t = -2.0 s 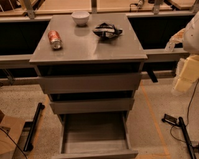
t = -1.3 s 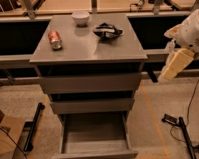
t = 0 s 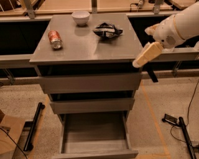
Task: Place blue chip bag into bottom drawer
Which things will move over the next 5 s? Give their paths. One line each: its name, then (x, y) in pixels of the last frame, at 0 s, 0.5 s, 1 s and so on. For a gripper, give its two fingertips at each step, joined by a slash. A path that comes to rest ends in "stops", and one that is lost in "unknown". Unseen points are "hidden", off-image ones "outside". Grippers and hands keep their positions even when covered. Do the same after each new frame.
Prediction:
blue chip bag: (107, 31) (107, 31) (107, 31) (107, 31) (107, 31) (106, 30) (104, 29) (105, 28) (105, 28) (106, 25) (112, 16)
robot gripper: (135, 65)/(146, 30) (126, 57)/(139, 26) (117, 49)/(132, 21) (110, 44)/(127, 18) (105, 43)/(127, 20) (103, 38)/(126, 20) (103, 34)/(122, 21) (106, 30)/(113, 22) (106, 27)/(110, 23) (108, 20)/(111, 17) (114, 3)/(116, 1)

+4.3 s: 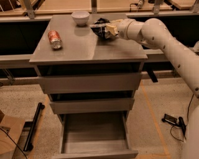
blue chip bag: (104, 29) (110, 19) (112, 16) (110, 18) (111, 23) (111, 36) (108, 63) (101, 85) (101, 88) (91, 113) (80, 135)
robot gripper: (106, 26)/(109, 23) (112, 9)/(115, 6) (114, 3)/(116, 1) (113, 3)/(115, 1) (115, 7)/(117, 4) (116, 21)/(118, 18) (110, 52)/(112, 48) (103, 76)/(106, 73) (103, 80)/(106, 77) (93, 105)/(95, 102) (82, 129)/(85, 126)

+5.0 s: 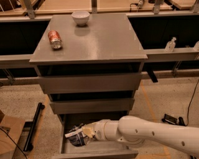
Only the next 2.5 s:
blue chip bag: (80, 135) (81, 131) (82, 128) (83, 125) (85, 127) (87, 128)
robot gripper: (82, 129)/(85, 126) (83, 126)/(85, 123) (84, 123)/(86, 120) (85, 121)/(87, 118) (86, 122)/(88, 120) (88, 123)/(89, 121)

